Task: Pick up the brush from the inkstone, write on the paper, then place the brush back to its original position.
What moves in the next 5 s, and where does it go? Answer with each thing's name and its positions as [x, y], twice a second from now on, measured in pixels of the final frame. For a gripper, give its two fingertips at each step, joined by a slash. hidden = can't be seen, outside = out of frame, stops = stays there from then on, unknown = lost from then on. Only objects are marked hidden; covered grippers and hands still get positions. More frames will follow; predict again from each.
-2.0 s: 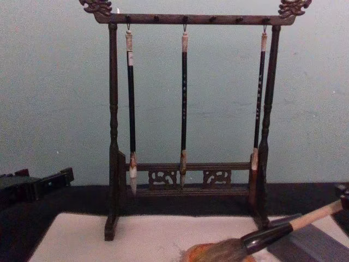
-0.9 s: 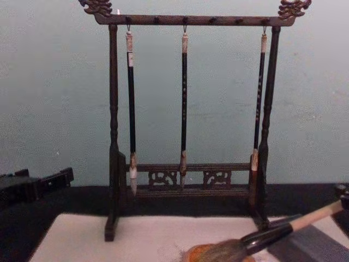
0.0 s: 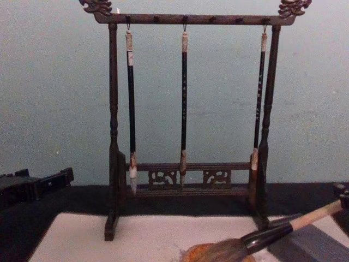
right gripper: [342, 202]/[336, 189] [341, 207]/[333, 195] outside outside outside outside outside outside outside [348, 207]/[346, 183] [348, 207]/[342, 182]

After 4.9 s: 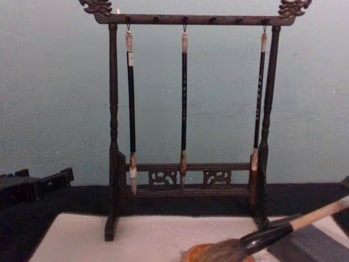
large calligraphy brush with wooden handle: [271, 234] [271, 234] [271, 234] [271, 234] [271, 233] [271, 233] [272, 230] [272, 227] [268, 215] [263, 202] [244, 204]
right gripper: [348, 207]/[343, 182] [348, 207]/[338, 183] [348, 207]/[338, 182] [348, 203]/[339, 189] [343, 201]/[339, 194] [341, 200]/[339, 195] [343, 197]/[341, 192] [345, 192]/[343, 188] [342, 178]/[340, 174] [338, 162]/[336, 157] [318, 149]/[316, 143]

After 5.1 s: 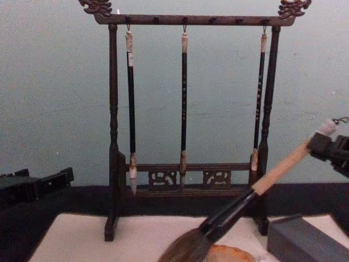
large calligraphy brush with wooden handle: [240, 205] [208, 217] [215, 238] [232, 246] [263, 236] [265, 222] [244, 227] [222, 246] [239, 248] [258, 240] [246, 208]
right gripper: [314, 146]/[311, 141] [272, 160]/[269, 154] [273, 182]/[271, 176] [287, 191]/[285, 185] [320, 180]/[317, 174] [325, 158]/[322, 152] [299, 159]/[296, 154] [265, 182]/[263, 176] [284, 185]/[282, 180] [309, 176]/[306, 171] [304, 138]/[302, 134]

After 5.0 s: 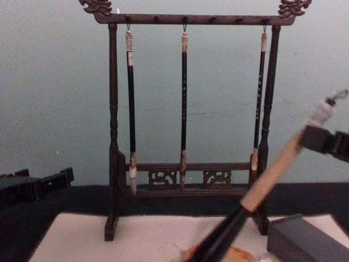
large calligraphy brush with wooden handle: [246, 208] [203, 227] [218, 249] [248, 250] [262, 237] [264, 213] [267, 190] [271, 196] [275, 209] [279, 222] [276, 221]
right gripper: [304, 138]/[302, 134] [256, 153]/[255, 148] [266, 186]/[263, 181] [298, 189]/[295, 184] [318, 178]/[315, 172] [330, 156]/[327, 151] [342, 134]/[340, 130] [345, 145]/[343, 141] [346, 163]/[343, 159] [347, 182]/[344, 178] [346, 178]/[344, 174]

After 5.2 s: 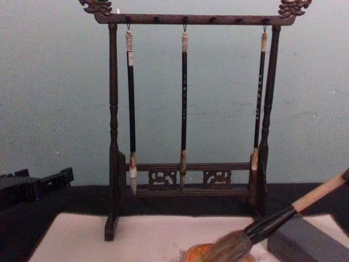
large calligraphy brush with wooden handle: [275, 220] [273, 220] [271, 223] [271, 231] [270, 235] [270, 236] [272, 238] stops
right gripper: [346, 176]/[344, 172] [345, 176]/[342, 172] [343, 180]/[340, 176] [341, 191]/[339, 187] [344, 198]/[340, 192] [347, 202]/[340, 190] [348, 205]/[339, 189] outside outside outside [342, 229]/[325, 208]

